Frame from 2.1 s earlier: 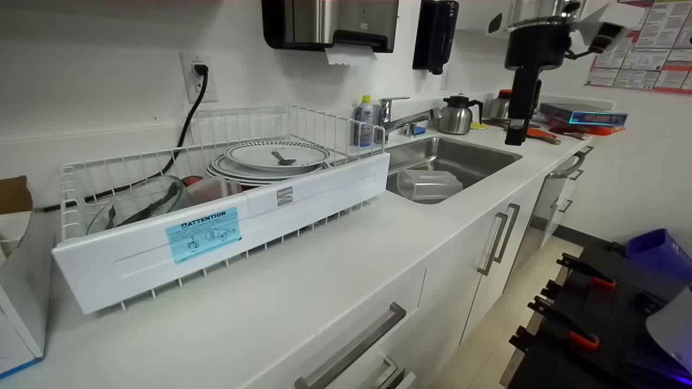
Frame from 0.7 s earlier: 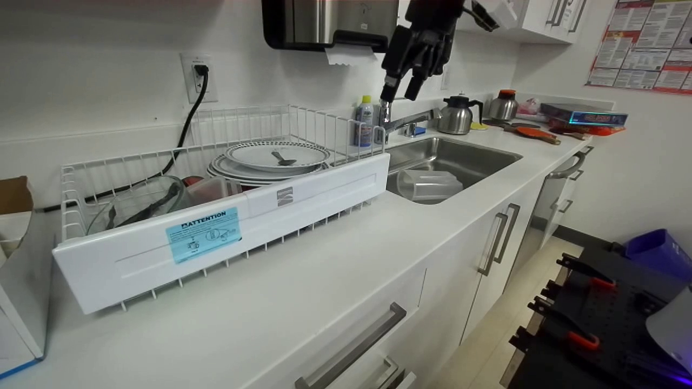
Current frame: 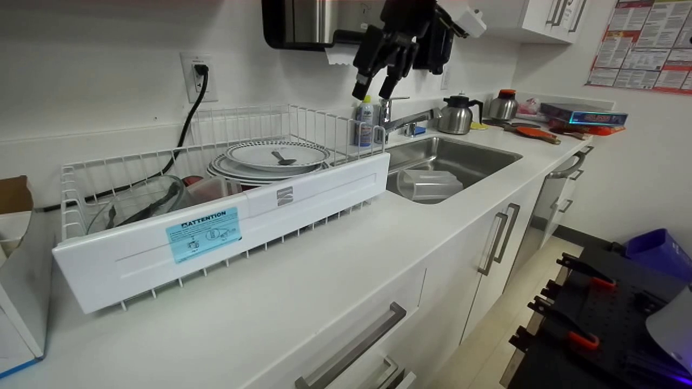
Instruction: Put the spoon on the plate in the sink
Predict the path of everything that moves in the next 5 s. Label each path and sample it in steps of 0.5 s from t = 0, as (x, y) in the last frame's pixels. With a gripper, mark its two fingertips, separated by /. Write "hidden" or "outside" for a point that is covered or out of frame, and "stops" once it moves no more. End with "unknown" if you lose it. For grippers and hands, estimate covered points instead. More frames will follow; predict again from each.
metal spoon: (283, 159) (283, 159) (283, 159) (283, 159) (283, 159) (283, 159) (283, 159) (281, 158) (279, 157) (280, 129) (298, 95)
gripper: (381, 97)/(358, 97) (338, 103)/(310, 99) (315, 117)/(285, 115) (304, 131)/(272, 132) (299, 140)/(266, 142) (296, 148)/(265, 151) (290, 153)/(265, 156) (282, 155)/(267, 156) (274, 152)/(272, 152) (275, 127)/(272, 127) (294, 87)/(291, 87)

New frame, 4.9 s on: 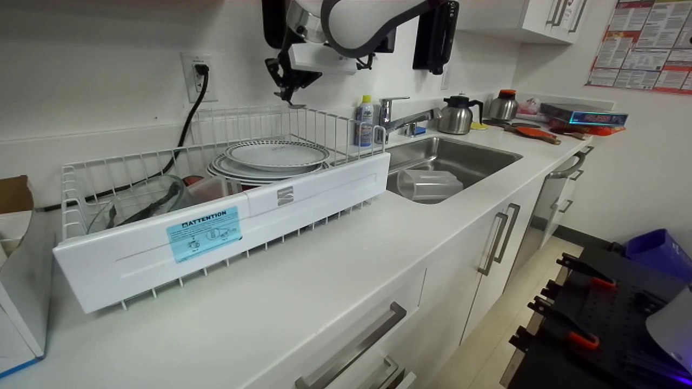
metal spoon: (290, 102) (322, 80) (368, 85) (376, 90) (384, 97) (389, 117) (387, 148) hidden hidden hidden hidden
gripper: (286, 97)/(283, 96) (317, 73)/(314, 73) (364, 77)/(361, 77) (372, 80)/(369, 80) (386, 88)/(383, 88) (390, 112)/(387, 111) (388, 142)/(386, 142) (386, 155)/(384, 155) (388, 159)/(385, 159) (390, 174)/(388, 174) (387, 188)/(385, 188)

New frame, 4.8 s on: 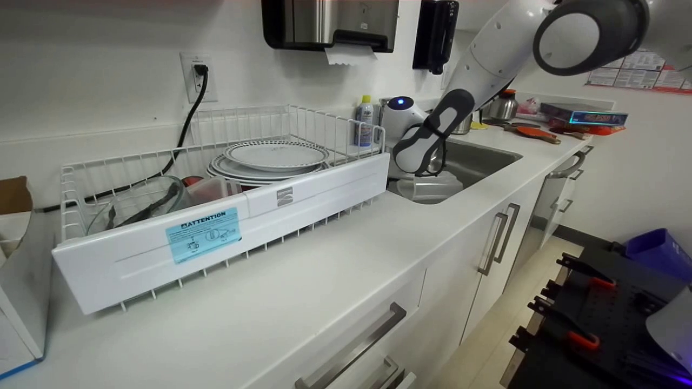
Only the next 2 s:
gripper: (387, 184)/(385, 184) (389, 192)/(387, 191) (390, 192)/(381, 191) (395, 180)/(373, 179) (401, 172)/(378, 175)

